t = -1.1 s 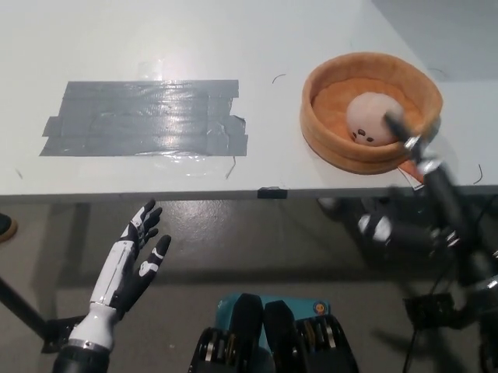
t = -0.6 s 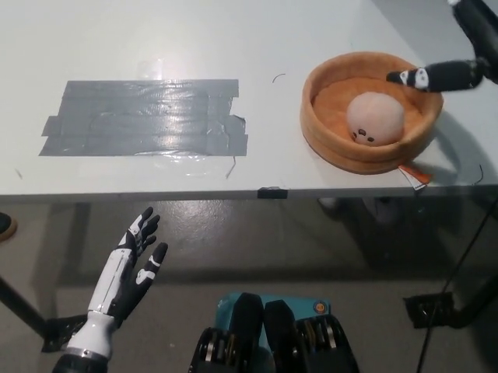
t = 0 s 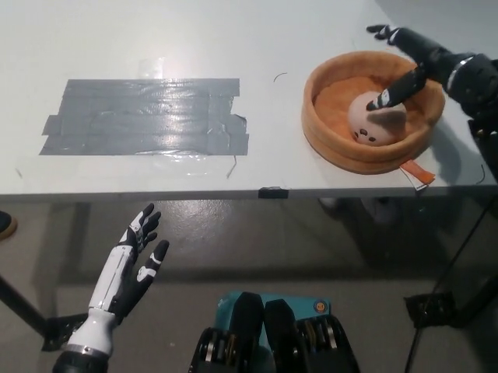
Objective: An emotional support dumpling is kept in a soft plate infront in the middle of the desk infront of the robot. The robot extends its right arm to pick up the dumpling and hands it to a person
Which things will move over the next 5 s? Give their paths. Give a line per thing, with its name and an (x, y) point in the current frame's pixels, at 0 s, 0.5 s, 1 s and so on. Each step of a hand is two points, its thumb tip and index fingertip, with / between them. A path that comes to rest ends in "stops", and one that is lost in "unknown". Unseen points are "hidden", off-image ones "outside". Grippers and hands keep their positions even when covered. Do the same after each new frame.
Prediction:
beige plush dumpling: (375, 119) (375, 119) (375, 119) (375, 119) (375, 119) (374, 118) (376, 117) (380, 46) hidden hidden (269, 16)
left robot hand: (166, 242)/(153, 204) (167, 238)/(153, 200) (167, 238)/(153, 200) (167, 237)/(153, 200) (167, 234)/(153, 197) (168, 231)/(154, 194) (167, 225)/(155, 187) (170, 211)/(157, 174) (171, 206)/(158, 169) stops
right robot hand: (367, 107)/(367, 29) (356, 131)/(352, 54) (373, 145)/(364, 75) (377, 149)/(371, 85) (375, 147)/(367, 82) (371, 142)/(374, 89) (371, 136)/(380, 93) (372, 74)/(392, 21) outside (305, 12)/(319, 0) (260, 39)/(285, 0)
human hand: outside outside outside outside outside outside outside (268, 0)/(293, 8) (247, 59)/(280, 106) (240, 55)/(273, 103) (243, 12)/(269, 61)

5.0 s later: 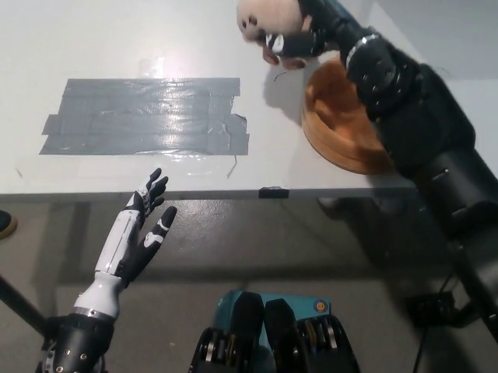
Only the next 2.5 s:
beige plush dumpling: (269, 16) (271, 26) (252, 2) hidden hidden hidden
right robot hand: (260, 39)/(285, 0) (269, 63)/(283, 6) (275, 76)/(281, 15) (277, 58)/(298, 6) (307, 165)/(329, 67) (333, 225)/(366, 131)
human hand: (243, 12)/(269, 61) (244, 8)/(255, 56) (223, 16)/(240, 26) outside outside outside

